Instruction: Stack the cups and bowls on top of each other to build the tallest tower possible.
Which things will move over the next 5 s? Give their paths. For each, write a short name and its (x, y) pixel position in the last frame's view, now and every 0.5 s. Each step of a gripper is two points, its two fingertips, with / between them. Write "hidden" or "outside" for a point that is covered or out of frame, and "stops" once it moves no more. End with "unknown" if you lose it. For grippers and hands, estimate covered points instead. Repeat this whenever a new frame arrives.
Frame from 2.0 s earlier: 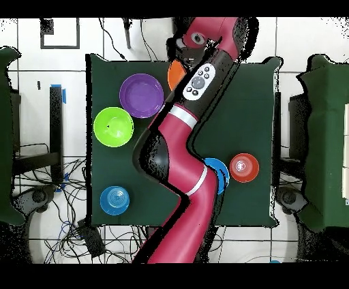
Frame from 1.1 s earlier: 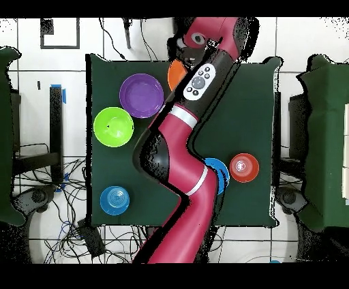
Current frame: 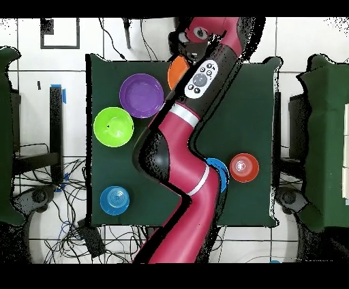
gripper: (193, 74)/(197, 82) (195, 71)/(199, 79) (197, 68)/(200, 76) (202, 55)/(206, 64) (202, 55)/(206, 64) (197, 62)/(201, 70) (198, 61)/(202, 69) (198, 61)/(202, 70) (198, 61)/(202, 70) (198, 62)/(202, 70) (197, 66)/(200, 74)

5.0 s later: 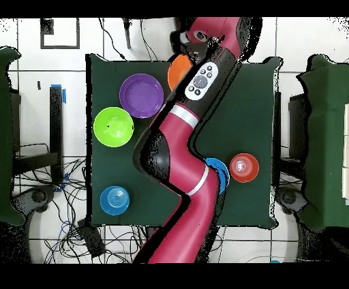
large orange bowl: (194, 76) (194, 76) (194, 76) (194, 76) (195, 76) (196, 74) (197, 70) (200, 63) stops
gripper: (197, 66)/(200, 74) (192, 73)/(195, 81) (192, 73)/(196, 81) (193, 72)/(197, 80) (195, 72)/(197, 79) (197, 74)/(198, 77) (198, 72)/(199, 75) (202, 62)/(202, 62) (202, 57)/(202, 57) (202, 57)/(202, 57) (197, 61)/(197, 61)

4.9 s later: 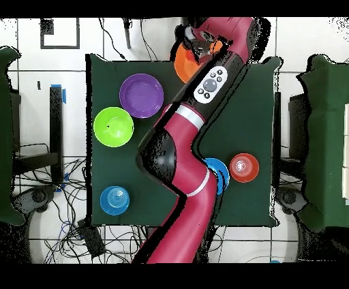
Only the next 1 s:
red cup: (200, 58) (194, 59) (192, 59)
gripper: (199, 60)/(199, 60) (190, 67)/(190, 67) (187, 67)/(187, 67)

